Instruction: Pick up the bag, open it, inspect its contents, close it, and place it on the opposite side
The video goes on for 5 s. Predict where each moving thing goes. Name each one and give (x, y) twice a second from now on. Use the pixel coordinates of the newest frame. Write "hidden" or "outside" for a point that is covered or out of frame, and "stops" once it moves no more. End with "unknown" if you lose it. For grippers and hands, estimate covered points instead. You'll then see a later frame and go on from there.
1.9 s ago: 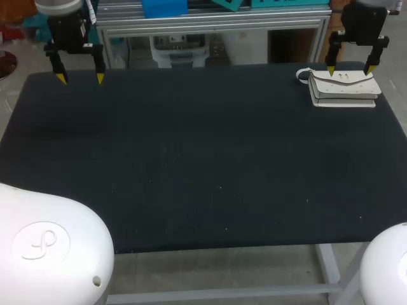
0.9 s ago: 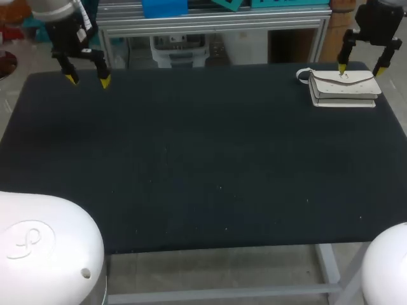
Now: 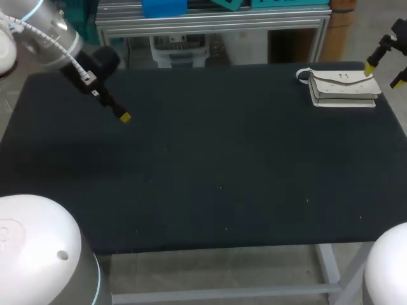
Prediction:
cream leather handbag: (343, 88) (343, 88) (343, 88) (343, 88) (343, 88) (343, 88) (340, 88) (328, 95) (314, 102) (301, 109) (274, 121)
robot's left gripper: (118, 108) (126, 115) (142, 122) (143, 118) stops
robot's right gripper: (382, 79) (392, 81) (395, 87) (395, 89) (389, 85) (378, 84) (373, 86) (362, 93) (338, 99) (333, 102) (307, 108)

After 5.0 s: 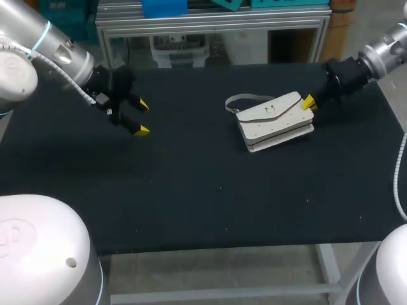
cream leather handbag: (274, 121) (248, 135) (227, 144) (216, 146) (211, 148) stops
robot's left gripper: (143, 118) (143, 118) (143, 118) (143, 118) (143, 118) (143, 118) (143, 118) (144, 118) (159, 122) (164, 123) (168, 124)
robot's right gripper: (307, 108) (281, 123) (261, 135) (250, 138) (246, 142) (259, 132) (264, 125) (265, 125) (255, 129) (256, 135) (246, 140)

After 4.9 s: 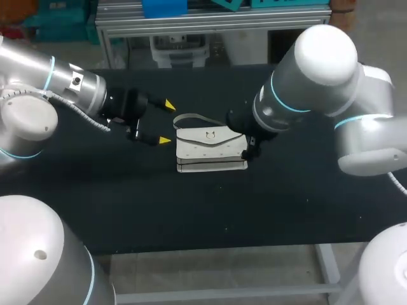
robot's left gripper: (167, 123) (172, 122) (173, 123) (170, 126) (172, 127) (178, 127) (187, 132) (190, 139) (192, 138) (193, 129) (187, 116)
robot's right gripper: (249, 137) (242, 147) (237, 145) (232, 144) (232, 145) (234, 147) (231, 150) stops

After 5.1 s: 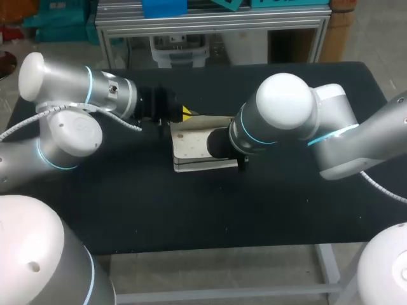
cream leather handbag: (208, 144) (208, 145) (208, 145) (208, 145) (208, 143) (207, 139) (207, 131) (207, 127) stops
robot's left gripper: (186, 114) (186, 116) (190, 123) (194, 121) (195, 118) (196, 113) (195, 102) (195, 94) (194, 91) (199, 94) (198, 94)
robot's right gripper: (230, 150) (230, 150) (230, 150) (230, 150) (230, 150) (230, 148) (232, 136) (239, 121) (240, 116) (235, 109) (229, 110)

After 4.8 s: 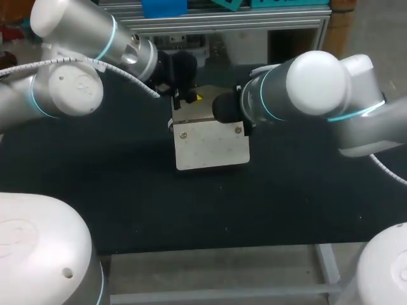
cream leather handbag: (211, 129) (209, 125) (208, 121) (207, 122) stops
robot's left gripper: (198, 95) (197, 88) (197, 86) (198, 91) (197, 90) (196, 88) (196, 87) (195, 90) (193, 91) stops
robot's right gripper: (232, 109) (224, 114) (226, 124) (226, 111) (224, 112) (223, 115) (221, 119) (223, 114) (219, 120) (220, 127) (219, 128)

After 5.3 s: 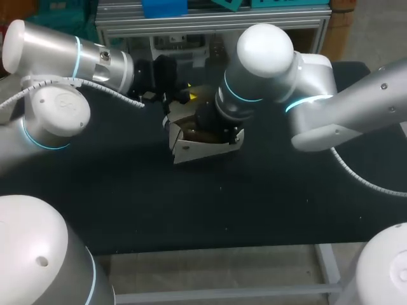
cream leather handbag: (205, 125) (205, 125) (206, 124) (208, 123) (209, 124) (207, 128) (208, 127) (209, 132) (214, 136) (211, 135) (209, 138)
robot's left gripper: (193, 93) (193, 93) (194, 93) (194, 92) (194, 92) (195, 94) (197, 92) (198, 95) (203, 104) (197, 106) (199, 109)
robot's right gripper: (219, 128) (219, 128) (220, 126) (220, 119) (223, 114) (225, 112) (228, 106) (236, 115) (241, 135) (240, 148) (239, 159)

